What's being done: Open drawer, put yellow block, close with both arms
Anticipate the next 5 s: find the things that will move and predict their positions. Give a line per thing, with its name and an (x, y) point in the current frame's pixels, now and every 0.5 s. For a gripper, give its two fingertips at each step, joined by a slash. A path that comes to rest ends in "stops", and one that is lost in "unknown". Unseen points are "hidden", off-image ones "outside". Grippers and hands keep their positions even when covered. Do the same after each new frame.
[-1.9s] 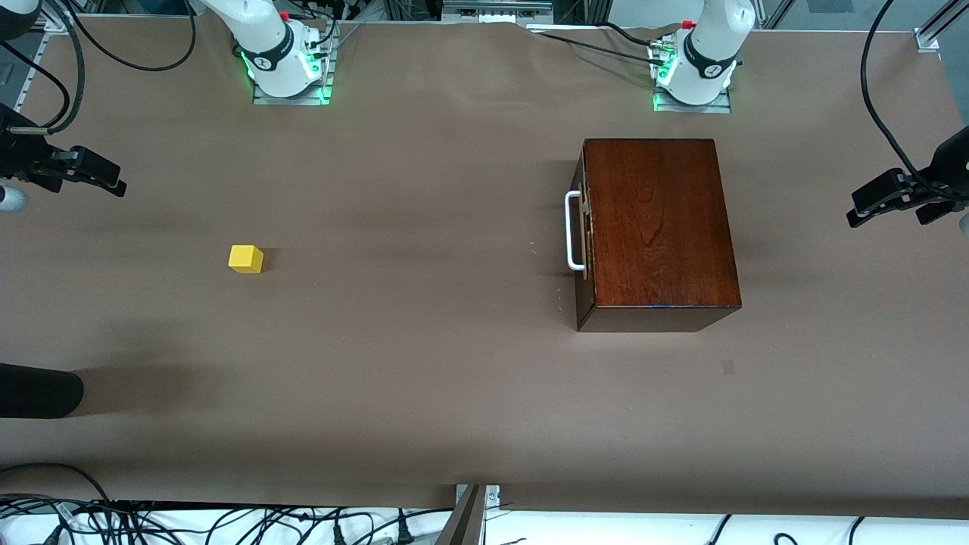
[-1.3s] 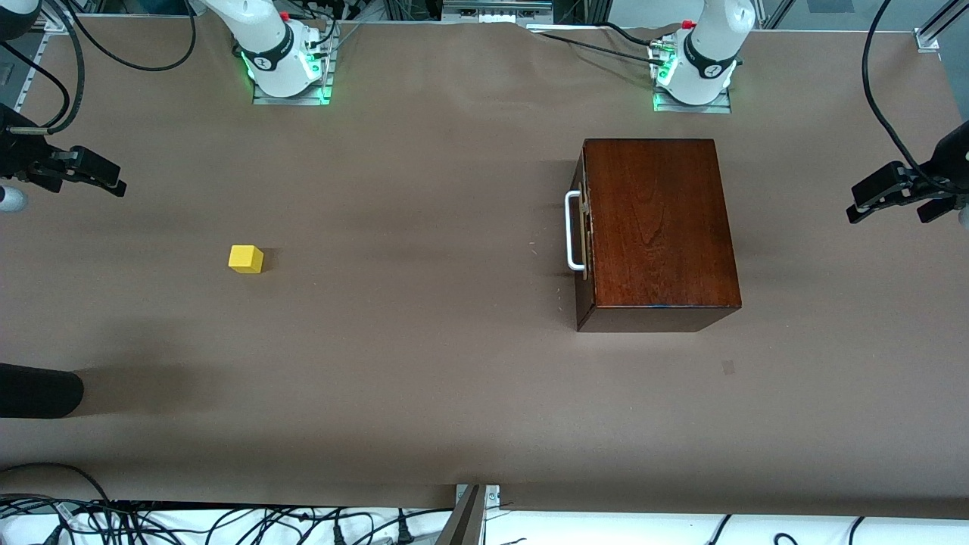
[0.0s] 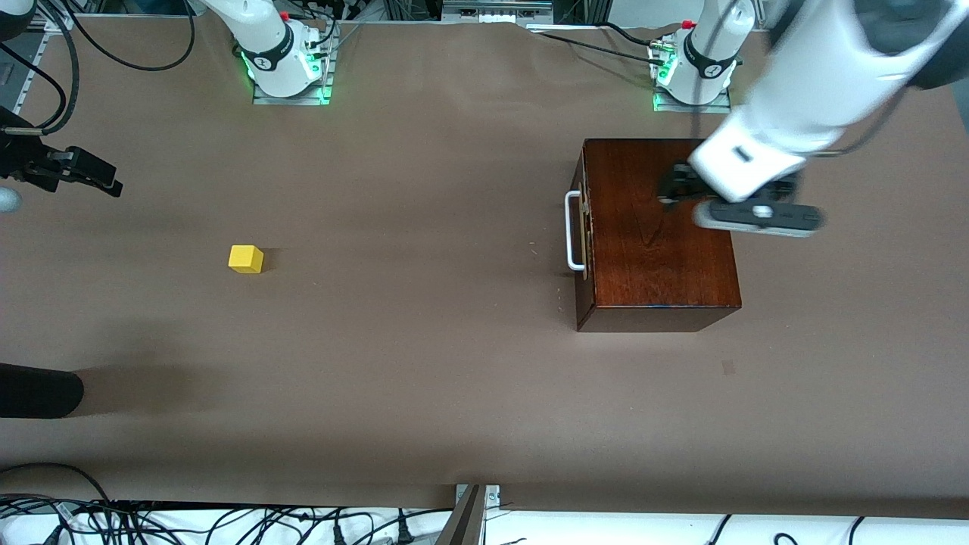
wooden drawer with white handle: (648, 230) (648, 230) (648, 230) (648, 230) (648, 230) (647, 230) (628, 230) (604, 230) (592, 230) stops
robot's left gripper: (668, 206)/(730, 212) (545, 197)/(599, 199) (513, 214)/(559, 218) (524, 220)/(568, 225) (534, 222)/(576, 226) (528, 230)/(569, 233) (512, 228)/(553, 230) (483, 228)/(523, 229) (467, 228)/(508, 228) (465, 217)/(506, 217) (475, 190)/(517, 188)
robot's right gripper: (58, 187)/(117, 191) (58, 187)/(117, 191) (61, 188)/(119, 193) (64, 190)/(122, 195) (66, 191)/(124, 196) (68, 193)/(125, 198) (74, 197)/(131, 202) (86, 207)/(141, 211) stops

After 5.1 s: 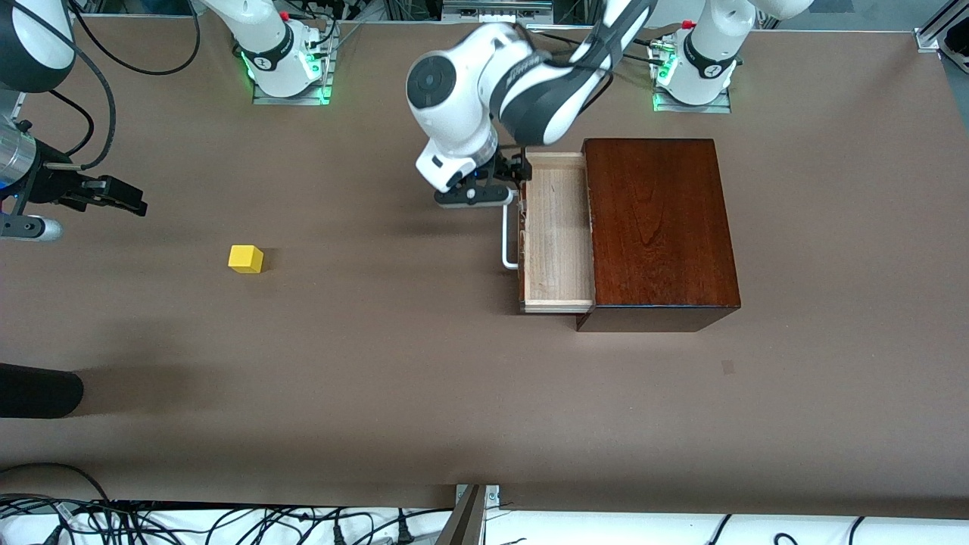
yellow block: (245, 259) (245, 259) (245, 259) (245, 259) (245, 259) (245, 259) (246, 259) (246, 260) (236, 260) (229, 254) (264, 242)
robot's left gripper: (474, 185)/(518, 183) (523, 190)/(576, 181) (637, 190)/(696, 183) (748, 192)/(810, 189) (775, 184)/(836, 180) (803, 207)/(864, 201) (808, 219)/(869, 213) (812, 222)/(873, 215) stops
robot's right gripper: (87, 206)/(142, 210) (118, 226)/(169, 230) (160, 242)/(205, 245) (191, 257)/(234, 258) (205, 262)/(246, 263) (219, 263)/(259, 263) (226, 264)/(264, 264) (237, 265)/(260, 265) (228, 267)/(252, 266) (211, 262)/(239, 259) (245, 253)/(274, 245)

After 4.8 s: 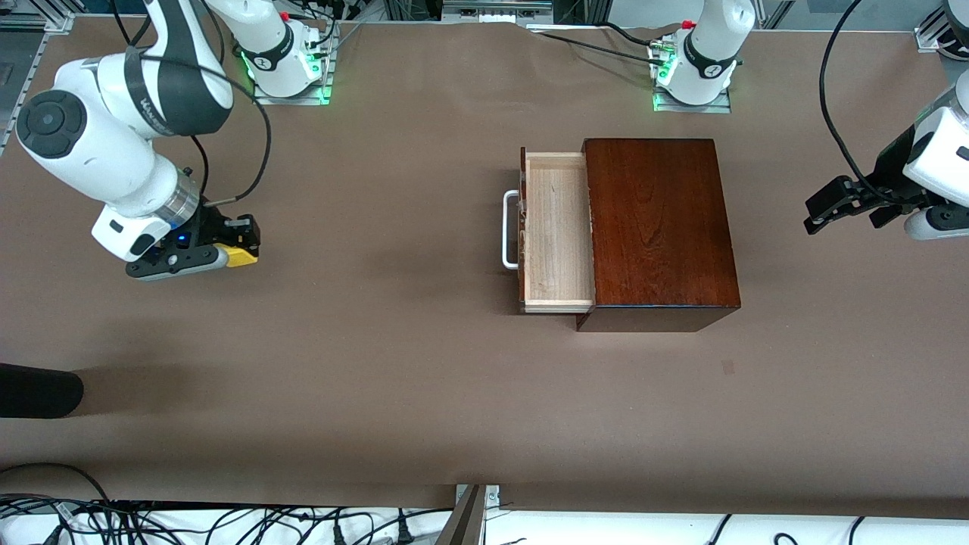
yellow block: (236, 250) (297, 234) (375, 209) (431, 194) (481, 186) (513, 192) (534, 201) (550, 214) (554, 222) stops
robot's right gripper: (225, 258)/(254, 252) (282, 244)/(312, 233) (362, 223)/(390, 206) (435, 207)/(457, 186) (481, 194)/(499, 172) (508, 207)/(522, 184) (532, 217)/(541, 195) (552, 228)/(558, 206) (557, 237)/(562, 215) stops

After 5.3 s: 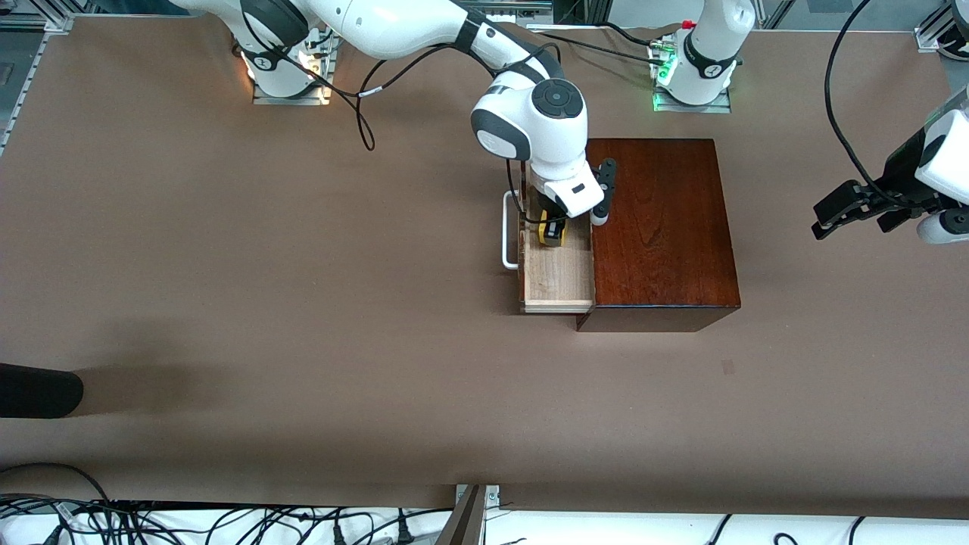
robot's left gripper: (818, 233)/(879, 225) (818, 233)/(879, 225) (815, 233)/(877, 226) (804, 234)/(865, 228) (758, 224)/(818, 221) (642, 208)/(697, 197) (546, 200)/(595, 180) (494, 227)/(531, 200) (474, 227)/(504, 197) (478, 234)/(500, 198) (484, 241)/(503, 204)
robot's right gripper: (555, 244)/(560, 223) (552, 251)/(558, 222) (548, 242)/(556, 205) (512, 237)/(527, 199) (436, 269)/(466, 230) (336, 284)/(382, 251) (221, 266)/(278, 245) (134, 229)/(193, 224) (90, 208)/(150, 208) (99, 209)/(157, 211) (89, 208)/(148, 211)

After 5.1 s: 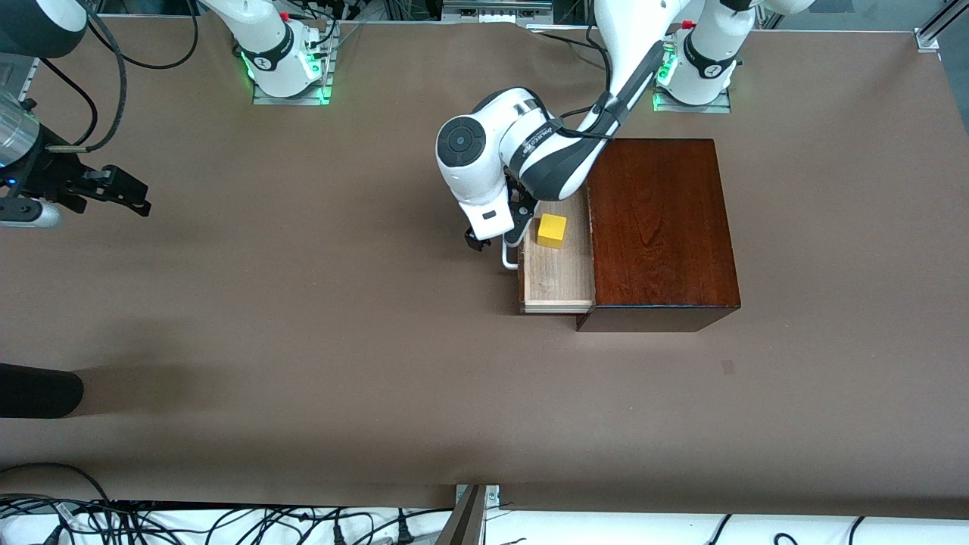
yellow block: (551, 230) (551, 230) (551, 230) (553, 230) (559, 230) (578, 230) hidden hidden hidden hidden hidden
wooden drawer with white handle: (586, 230) (586, 230) (586, 230) (588, 230) (594, 230) (622, 230) (648, 230) stops
robot's left gripper: (484, 241)/(503, 205) (468, 235)/(487, 201) (477, 222)/(480, 216) (488, 229)/(488, 228) (503, 235)/(503, 235) (531, 235)/(531, 235) (558, 241)/(559, 240) (552, 233)/(552, 232) (525, 221)/(543, 203) (619, 216)/(671, 195) (745, 202)/(809, 202)

